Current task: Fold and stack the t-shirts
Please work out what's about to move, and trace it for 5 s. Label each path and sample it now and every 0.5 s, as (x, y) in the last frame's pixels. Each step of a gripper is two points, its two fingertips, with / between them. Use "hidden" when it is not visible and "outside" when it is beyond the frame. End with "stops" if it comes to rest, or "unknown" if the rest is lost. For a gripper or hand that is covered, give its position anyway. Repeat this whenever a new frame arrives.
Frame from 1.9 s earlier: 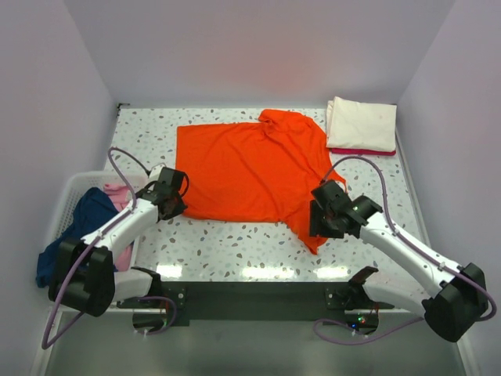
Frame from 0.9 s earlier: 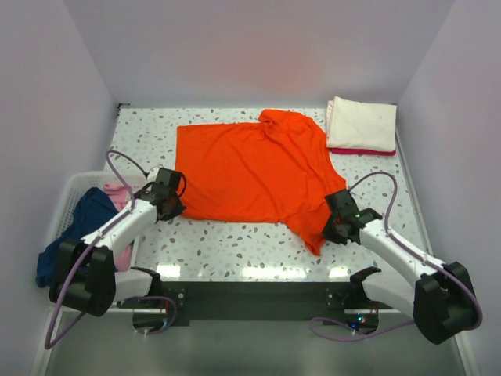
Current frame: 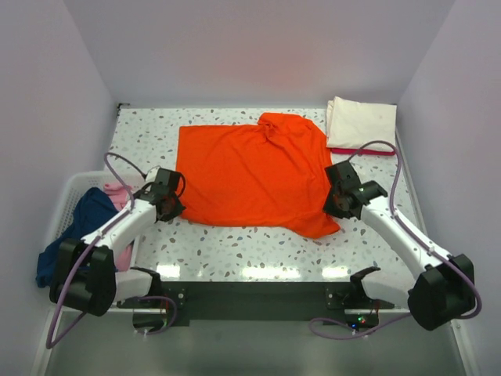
orange t-shirt: (260, 175) (260, 168) (260, 165) (260, 164) (260, 164) (260, 164) (260, 163) (260, 161) stops
robot's left gripper: (176, 213)/(176, 213) (179, 196)/(179, 196) (175, 186)/(175, 186) (174, 193)/(174, 193) (172, 207)/(172, 207) (176, 201)/(176, 201) (176, 191)/(176, 191) (175, 182)/(175, 182) (176, 175)/(176, 175) (177, 171)/(177, 171) (171, 173)/(178, 167)
robot's right gripper: (329, 212)/(329, 212) (324, 185)/(324, 185) (324, 174)/(324, 174) (327, 175)/(327, 175) (330, 178)/(330, 178) (327, 171)/(327, 171) (325, 168)/(325, 168) (326, 163)/(326, 163) (329, 159)/(329, 159) stops

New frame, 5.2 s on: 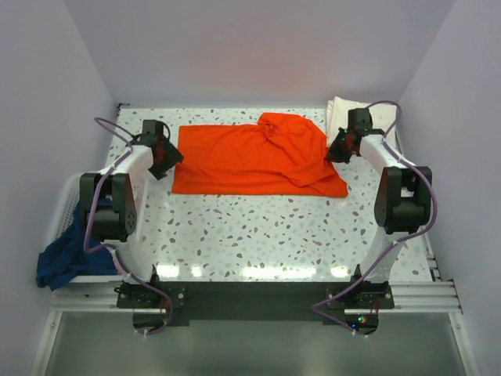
robot's left gripper: (167, 174)/(180, 163) (175, 175)/(185, 167) (186, 174)/(196, 167) (186, 175)/(196, 168) (186, 175)/(196, 169) (187, 177)/(198, 170) (226, 155)/(240, 153) (256, 165)/(270, 167) (252, 164)/(266, 166) (248, 162)/(263, 163) (243, 160)/(258, 161)
robot's right gripper: (327, 158)/(327, 158) (324, 151)/(334, 158) (326, 170)/(336, 176) (321, 173)/(328, 177) (321, 160)/(321, 160) (313, 147)/(313, 148) (308, 140)/(319, 150) (304, 160)/(320, 171) (293, 159)/(307, 169) (287, 152)/(299, 164) (283, 146)/(292, 159)

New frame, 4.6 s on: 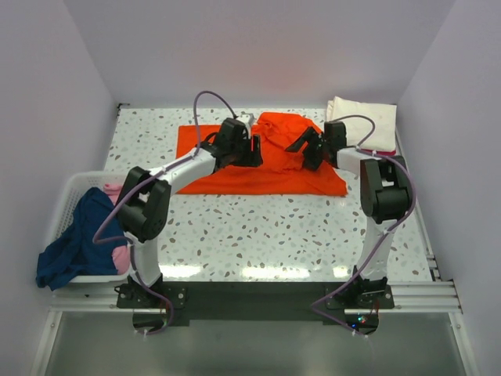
robot's left gripper: (247, 161)/(262, 162) (243, 160)/(257, 161) (241, 161)/(256, 162) (240, 162)/(254, 162) (239, 162)/(254, 163) (258, 157)/(268, 158) (291, 161)/(297, 162) (286, 154)/(292, 155) (272, 149)/(279, 149) (216, 147)/(232, 142) (172, 199)/(185, 190)
robot's right gripper: (286, 150)/(297, 162) (282, 145)/(291, 159) (281, 137)/(289, 152) (280, 131)/(287, 147) (276, 129)/(286, 143) (305, 134)/(308, 137) (310, 159)/(314, 161) (318, 164)/(322, 166) (319, 163)/(324, 166) (333, 151)/(343, 158) (336, 181)/(346, 188)

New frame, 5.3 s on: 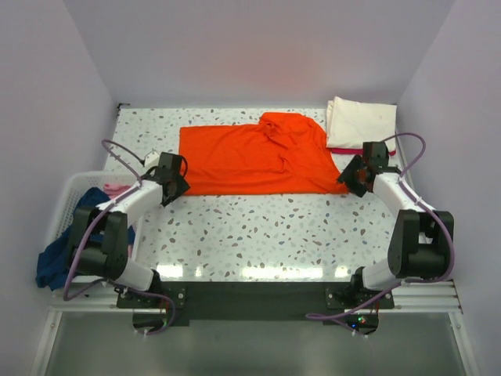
orange t-shirt: (261, 157) (261, 157) (261, 157) (261, 158) (262, 160) (264, 180) (263, 195) (262, 200) stops
robot's left gripper: (170, 198)/(182, 189) (173, 198)/(182, 192) (177, 192)/(179, 190) (177, 188)/(177, 188) (172, 191)/(172, 191) (166, 207)/(166, 207) (160, 222)/(167, 215) (158, 196)/(175, 183) (174, 160)/(191, 155) (182, 154)/(193, 152) (180, 157)/(190, 155)
robot's right gripper: (338, 182)/(348, 189) (339, 185)/(350, 193) (340, 188)/(350, 196) (346, 189)/(346, 190) (354, 185)/(354, 186) (360, 204)/(361, 204) (357, 219)/(366, 228) (347, 189)/(364, 204) (322, 140)/(336, 145) (310, 137)/(320, 139) (310, 138)/(321, 140)

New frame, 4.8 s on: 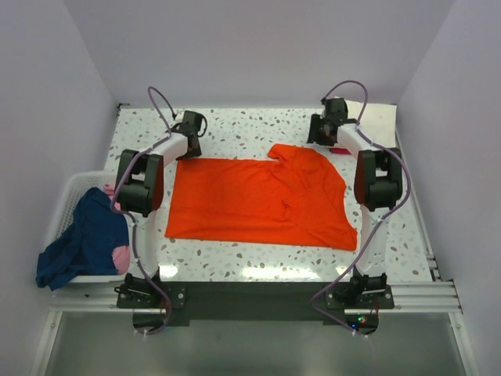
robot's left gripper: (181, 157)/(191, 155) (179, 158)/(190, 155) (178, 158)/(189, 155) (181, 159)/(187, 157) (185, 159)/(185, 159) (186, 158)/(186, 158) (186, 156)/(186, 156) (184, 150)/(184, 150) (182, 151)/(182, 151) (181, 165)/(181, 165) (176, 170)/(176, 170)
robot's right gripper: (309, 141)/(319, 143) (309, 144)/(320, 145) (306, 145)/(317, 146) (306, 146)/(316, 147) (306, 147)/(314, 148) (310, 150)/(310, 150) (316, 142)/(316, 142) (321, 140)/(321, 140) (330, 153)/(330, 153) (338, 167)/(338, 167) (339, 180)/(339, 180)

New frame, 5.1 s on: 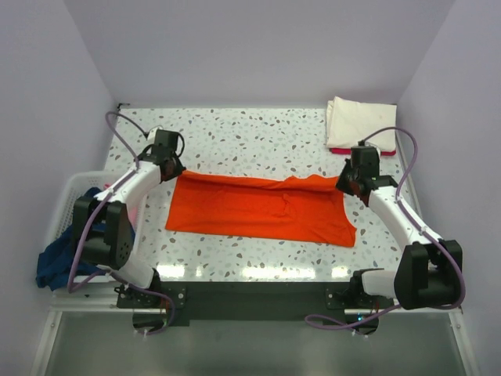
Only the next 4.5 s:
robot's left gripper: (176, 172)/(176, 172) (173, 195)/(181, 191) (181, 181)/(192, 176) (212, 178)/(224, 175) (241, 179)/(253, 178) (266, 183)/(277, 183) (283, 185)/(294, 187) (297, 191)/(307, 194) (300, 199)/(308, 203) (297, 203)/(303, 207)
robot's right gripper: (339, 185)/(339, 185) (330, 196)/(340, 201) (321, 175)/(332, 179) (315, 179)/(320, 180) (320, 178)/(320, 178) (318, 200)/(318, 200) (315, 211)/(316, 211) (315, 214)/(317, 214) (317, 212)/(322, 213) (318, 208)/(325, 210)

